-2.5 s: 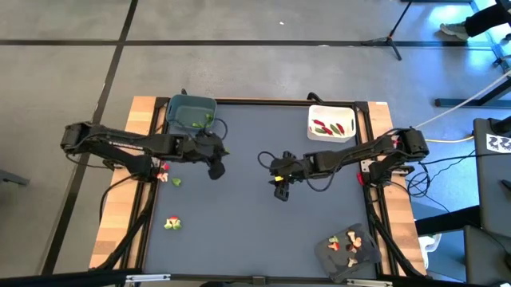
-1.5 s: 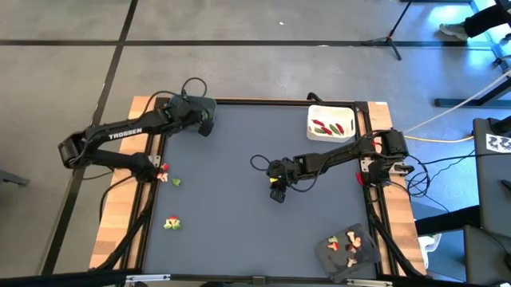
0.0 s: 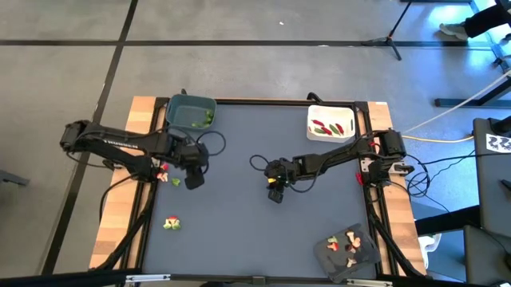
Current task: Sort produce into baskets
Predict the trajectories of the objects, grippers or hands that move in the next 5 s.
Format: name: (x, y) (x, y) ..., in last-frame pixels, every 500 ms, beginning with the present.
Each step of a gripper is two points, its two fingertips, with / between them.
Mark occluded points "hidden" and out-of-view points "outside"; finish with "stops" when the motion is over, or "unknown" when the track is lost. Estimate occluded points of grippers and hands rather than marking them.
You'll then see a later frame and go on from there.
robot's left gripper: (198, 162)/(201, 171) (183, 176)/(184, 185) (174, 177)/(175, 186) (176, 181)/(176, 183) (186, 174)/(186, 177) (191, 146)/(192, 148) (197, 118)/(199, 120) (195, 112)/(198, 114) (194, 114)/(199, 118) (187, 130)/(192, 137) (183, 146)/(187, 154)

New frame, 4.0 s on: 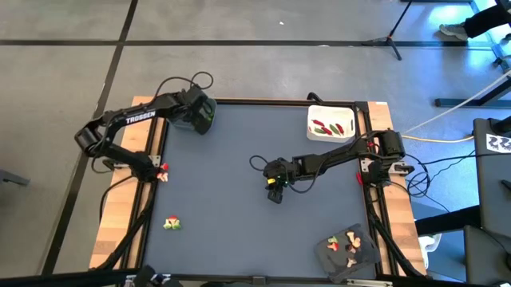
red-capped toy mushroom: (164, 167) (164, 167) (164, 167) (164, 167) (164, 167) (164, 168) hidden hidden (229, 169) (237, 177) (239, 181)
robot's left gripper: (194, 114)/(199, 118) (187, 130)/(192, 137) (183, 146)/(187, 154) (172, 161)/(176, 169) (167, 164)/(169, 172) (162, 165)/(163, 172) (167, 166)/(167, 167) (189, 159)/(190, 161) (223, 169)/(223, 172) (240, 179)/(240, 181) (242, 183)/(242, 185)
robot's right gripper: (266, 189)/(268, 182) (266, 189)/(268, 182) (266, 188)/(268, 182) (266, 188)/(268, 182) (265, 188)/(268, 182) (266, 188)/(268, 182) (266, 188)/(268, 182) (265, 188)/(268, 182) (261, 193)/(264, 184) (247, 196)/(248, 187) (242, 190)/(242, 184)

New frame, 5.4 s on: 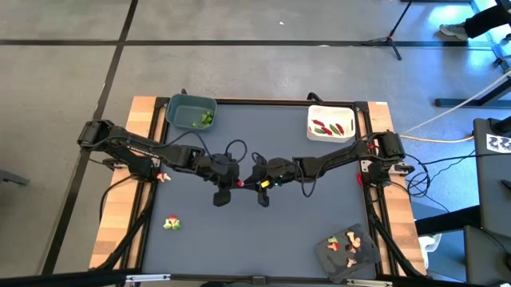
red-capped toy mushroom: (240, 183) (240, 184) (240, 185) (244, 184) (261, 171) hidden hidden hidden hidden hidden hidden
robot's left gripper: (241, 185)/(241, 187) (242, 186)/(242, 188) (242, 185)/(242, 188) (242, 183)/(242, 189) (240, 175)/(241, 184) stops
robot's right gripper: (242, 188)/(242, 185) (241, 191)/(241, 186) (241, 190)/(241, 188) (242, 189)/(242, 189) (260, 175)/(260, 175) (293, 151)/(293, 150) (314, 131)/(315, 130) (324, 128)/(325, 127) stops

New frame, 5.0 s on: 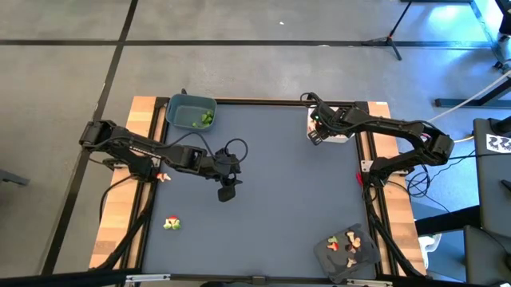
robot's left gripper: (241, 173)/(242, 182) (241, 173)/(242, 182) (241, 173)/(242, 182) (241, 173)/(242, 182) (242, 173)/(243, 182) (242, 173)/(243, 182) (243, 170)/(243, 180) (247, 154)/(248, 163) (247, 149)/(248, 158) stops
robot's right gripper: (321, 130)/(327, 126) (321, 130)/(327, 126) (322, 129)/(327, 125) (320, 129)/(326, 125) (299, 138)/(304, 133) (284, 152)/(287, 146) (295, 139)/(300, 134) (308, 125)/(313, 122) (310, 129)/(315, 127) (311, 129)/(317, 126) (307, 132)/(312, 129)

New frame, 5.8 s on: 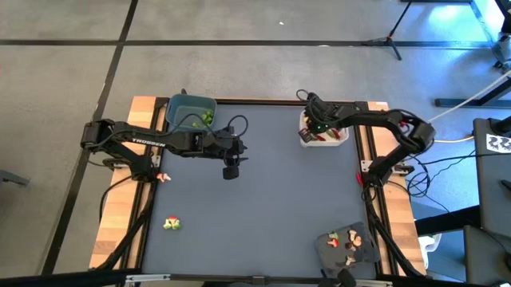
red-capped toy mushroom: hidden hidden hidden (286, 178) (274, 187) (272, 188) (271, 189) (271, 190) (275, 195) (296, 219) (325, 240)
robot's left gripper: (247, 149)/(248, 158) (247, 149)/(248, 158) (252, 154)/(252, 163) (265, 167)/(264, 177) (272, 185)/(270, 196) (272, 188)/(271, 192) (270, 191)/(270, 192) (271, 191)/(270, 191) (271, 190)/(270, 194) (267, 189)/(265, 199) (266, 189)/(265, 199)
robot's right gripper: (310, 128)/(311, 127) (316, 128)/(316, 128) (304, 156)/(304, 155) (287, 180)/(287, 180) (273, 190)/(272, 190) (272, 191)/(272, 191) (280, 196)/(279, 187) (273, 197)/(272, 189) (273, 195)/(273, 193) (295, 222)/(295, 221) (327, 248)/(327, 247)

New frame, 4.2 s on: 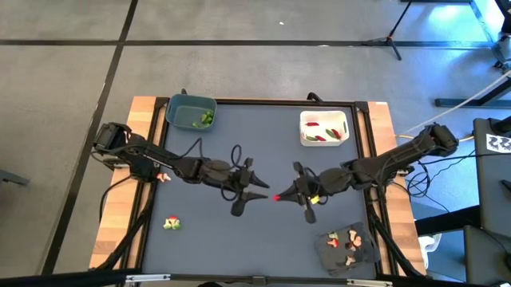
red-capped toy mushroom: (277, 198) (309, 234) (330, 242) hidden hidden (339, 224) (341, 230) (345, 239) stops
dark grey basket: (347, 249) (347, 249) (347, 249) (346, 246) (344, 236) (343, 234) (344, 240) (347, 249) stops
robot's right gripper: (278, 200)/(278, 200) (310, 236)/(310, 235) (334, 253)/(335, 251) (344, 242)/(349, 236) (337, 219)/(343, 212) (330, 206)/(336, 198) (338, 200)/(346, 193) (345, 224)/(352, 218) (343, 200)/(350, 193) (347, 184)/(353, 177) (345, 179)/(350, 171)

